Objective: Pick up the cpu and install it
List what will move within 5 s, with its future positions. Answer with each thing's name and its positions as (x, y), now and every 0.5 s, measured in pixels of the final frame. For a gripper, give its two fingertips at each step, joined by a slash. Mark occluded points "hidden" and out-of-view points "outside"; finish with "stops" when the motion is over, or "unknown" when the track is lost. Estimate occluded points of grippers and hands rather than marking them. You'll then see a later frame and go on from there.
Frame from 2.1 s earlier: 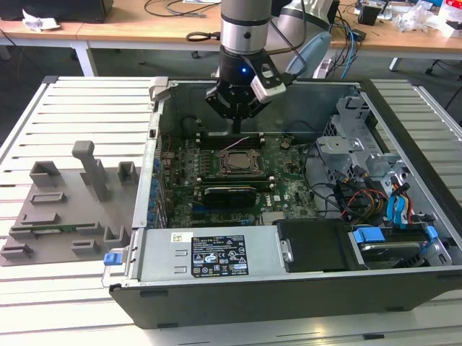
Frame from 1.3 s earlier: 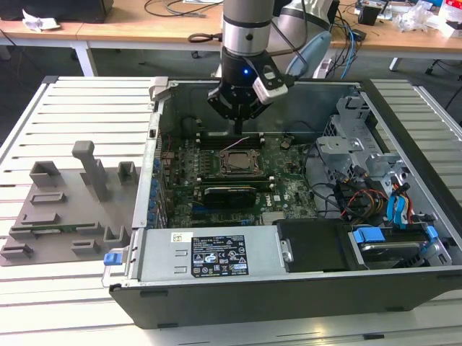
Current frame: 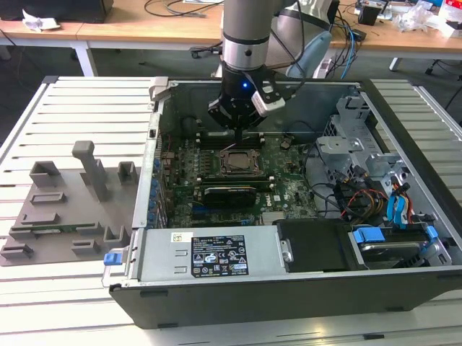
gripper: (237, 148)/(236, 148) (236, 147)/(235, 147) (236, 146)/(235, 146) (236, 148)/(235, 148) (243, 154)/(242, 154) stops

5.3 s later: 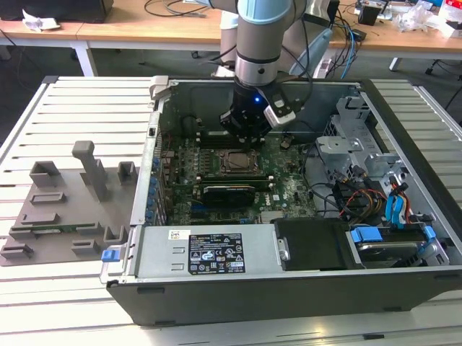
gripper: (246, 154)/(246, 154) (247, 151)/(246, 151) (247, 155)/(247, 155) (249, 158)/(249, 158) (249, 156)/(249, 156) (249, 156)/(249, 156) (249, 156)/(249, 156) (250, 158)/(249, 158) (251, 164)/(251, 164) (251, 167)/(251, 167) (252, 171)/(252, 171)

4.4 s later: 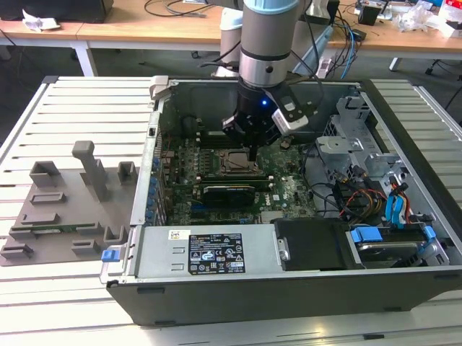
gripper: (251, 166)/(251, 166) (252, 169)/(251, 169) (253, 175)/(252, 175) (253, 178)/(253, 178) (251, 175)/(251, 175) (246, 174)/(246, 174) (242, 177)/(242, 177) (241, 178)/(240, 178) (240, 180)/(240, 180) stops

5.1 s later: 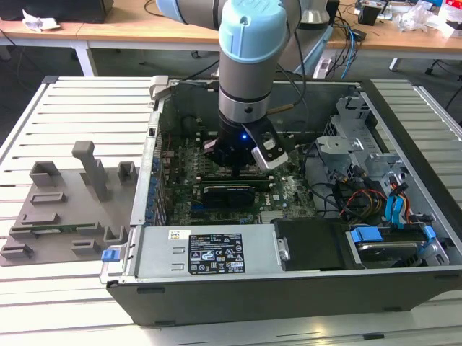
gripper: (236, 181)/(235, 181) (226, 181)/(225, 181) (220, 180)/(219, 180) (218, 179)/(218, 179) (217, 179)/(217, 179) (218, 176)/(217, 176) (227, 177)/(227, 177) (235, 173)/(235, 173) (236, 162)/(236, 162) (237, 156)/(236, 156) (237, 156)/(236, 156)

